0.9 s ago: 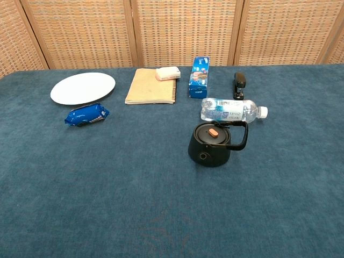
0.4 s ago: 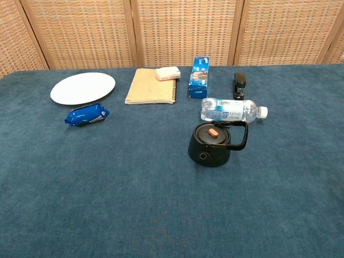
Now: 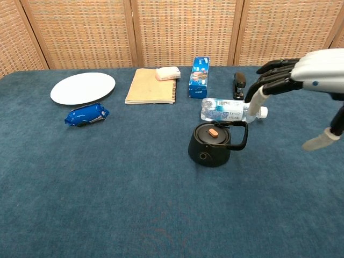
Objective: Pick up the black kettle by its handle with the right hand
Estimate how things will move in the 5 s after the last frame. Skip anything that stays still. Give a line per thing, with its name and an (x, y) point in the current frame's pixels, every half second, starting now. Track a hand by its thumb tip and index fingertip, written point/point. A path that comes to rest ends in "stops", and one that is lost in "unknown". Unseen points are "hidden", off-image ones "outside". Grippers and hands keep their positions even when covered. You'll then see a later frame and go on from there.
black kettle: (212, 144) (212, 144) (212, 144) (212, 144) (213, 144) (213, 144) (215, 146) (216, 153) (228, 149) (232, 143) (232, 139)
right robot hand: (305, 147)/(251, 114) (274, 153)/(231, 129) (268, 163)/(227, 142) (271, 168)/(234, 150) (274, 170)/(242, 156) (275, 171)/(253, 159) (262, 170)/(259, 148) (244, 164)/(249, 133) (218, 148)/(244, 117) (204, 131)/(243, 106) (209, 109)/(243, 101)

